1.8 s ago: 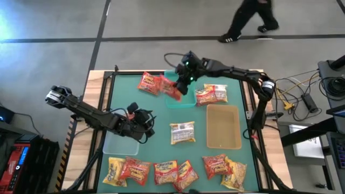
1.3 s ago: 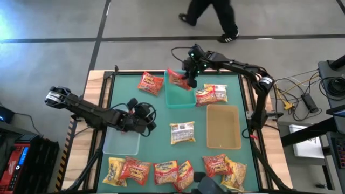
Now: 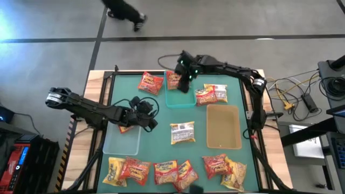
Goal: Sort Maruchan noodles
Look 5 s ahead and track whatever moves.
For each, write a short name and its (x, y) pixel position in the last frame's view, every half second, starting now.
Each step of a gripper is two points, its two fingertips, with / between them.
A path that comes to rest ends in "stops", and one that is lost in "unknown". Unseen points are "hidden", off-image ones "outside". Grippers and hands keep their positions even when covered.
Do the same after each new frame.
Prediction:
yellow and white noodle packet: (182, 133) (182, 133) (182, 133) (182, 133) (182, 133) (182, 133) (181, 134) (181, 135) (181, 138) stops
robot's left gripper: (154, 106)/(156, 110) (157, 124)/(158, 128) (165, 135)/(166, 140) (165, 139)/(166, 143) (167, 146)/(168, 150) (168, 143)/(169, 146) (170, 135)/(171, 138) (174, 141)/(175, 144) (173, 141)/(173, 145) (169, 129)/(170, 133) (168, 129)/(170, 132)
robot's right gripper: (179, 85)/(180, 82) (177, 121)/(177, 118) (189, 135)/(190, 132) (191, 136)/(193, 131) (191, 138)/(194, 130) (198, 138)/(200, 130) (193, 138)/(196, 131) (188, 140)/(190, 132) (191, 143)/(193, 135) stops

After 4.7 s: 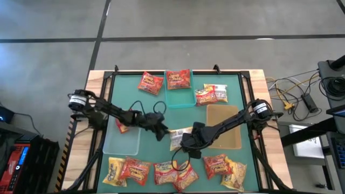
yellow and white noodle packet: (181, 138) (177, 139) (174, 140) (171, 140) (168, 137) (167, 137) (167, 137) (168, 138) (168, 139) stops
robot's left gripper: (168, 129)/(169, 132) (170, 129)/(172, 132) (168, 129)/(169, 132) (167, 137)/(168, 142) (161, 132)/(163, 137) (155, 128)/(159, 133) (157, 128)/(160, 133) (158, 127)/(161, 132) (160, 130)/(163, 136) (156, 129)/(159, 135) (157, 126)/(160, 132)
robot's right gripper: (192, 144)/(193, 137) (188, 146)/(189, 138) (182, 148)/(183, 140) (179, 149)/(180, 141) (178, 149)/(180, 141) (178, 149)/(179, 141) (177, 149)/(178, 141) (177, 149)/(178, 141) (176, 149)/(177, 141) stops

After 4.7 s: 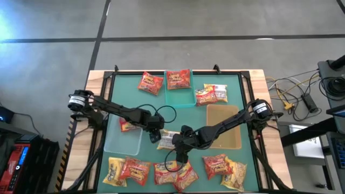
robot's left gripper: (155, 127)/(157, 133) (160, 127)/(162, 133) (161, 131)/(162, 137) (162, 136)/(163, 143) (163, 138)/(164, 145) (162, 139)/(163, 145) (162, 139)/(163, 145) (161, 139)/(162, 146) (162, 139)/(163, 146) stops
robot's right gripper: (175, 149)/(176, 142) (173, 150)/(174, 142) (177, 144)/(179, 137) (184, 141)/(188, 135) (181, 142)/(186, 139) (179, 141)/(184, 139) (179, 138)/(184, 137) (175, 138)/(180, 137) (172, 139)/(175, 136) (172, 139)/(175, 137) (172, 141)/(174, 139)

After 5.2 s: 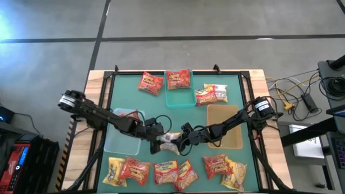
yellow and white noodle packet: (170, 143) (172, 136) (180, 121) (196, 109) (215, 103) (218, 99) (217, 111) (220, 120) (223, 116) (223, 114) (224, 113)
robot's left gripper: (163, 135)/(165, 142) (160, 131)/(162, 138) (159, 131)/(161, 138) (160, 130)/(162, 137) (160, 128)/(163, 134) (160, 128)/(163, 134) (161, 128)/(163, 134) (166, 125)/(166, 132) (169, 122)/(168, 129) stops
robot's right gripper: (172, 141)/(174, 140) (174, 139)/(176, 136) (184, 125)/(184, 120) (202, 111)/(202, 107) (216, 107)/(214, 104) (219, 105)/(220, 101) (215, 115)/(219, 113) (218, 118)/(223, 119) (223, 117)/(227, 119) (224, 109)/(229, 113) (221, 92)/(227, 94)

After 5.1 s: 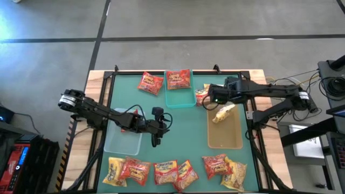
yellow and white noodle packet: (224, 113) (226, 126) (227, 124) (227, 124) (227, 124) (227, 124) (226, 122) (223, 120) (220, 121) stops
robot's right gripper: (219, 91)/(224, 93) (222, 133)/(228, 131) (226, 137)/(228, 131) (228, 139)/(229, 134) (227, 141)/(226, 137) (229, 140)/(229, 136) (229, 134)/(228, 130) (226, 133)/(226, 131) (223, 131)/(223, 130) (223, 128)/(223, 128) (221, 131)/(223, 129)

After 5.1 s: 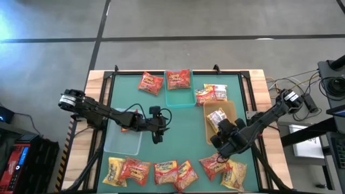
red noodle packet: (214, 165) (214, 166) (215, 166) (217, 166) (214, 163) (197, 149) (188, 143) stops
robot's left gripper: (169, 120)/(169, 127) (167, 120)/(168, 127) (167, 120)/(168, 127) (166, 121)/(167, 127) (166, 121)/(167, 127) (166, 121)/(167, 127) (167, 121)/(168, 128) (166, 124)/(168, 130) (165, 129)/(167, 136) stops
robot's right gripper: (219, 131)/(223, 128) (208, 156)/(213, 153) (215, 168)/(222, 165) (214, 170)/(221, 166) (212, 168)/(217, 162) (191, 147)/(197, 143) (189, 153)/(192, 146) (187, 149)/(190, 142) (189, 151)/(190, 142) (189, 151)/(190, 143) (185, 146)/(188, 139)

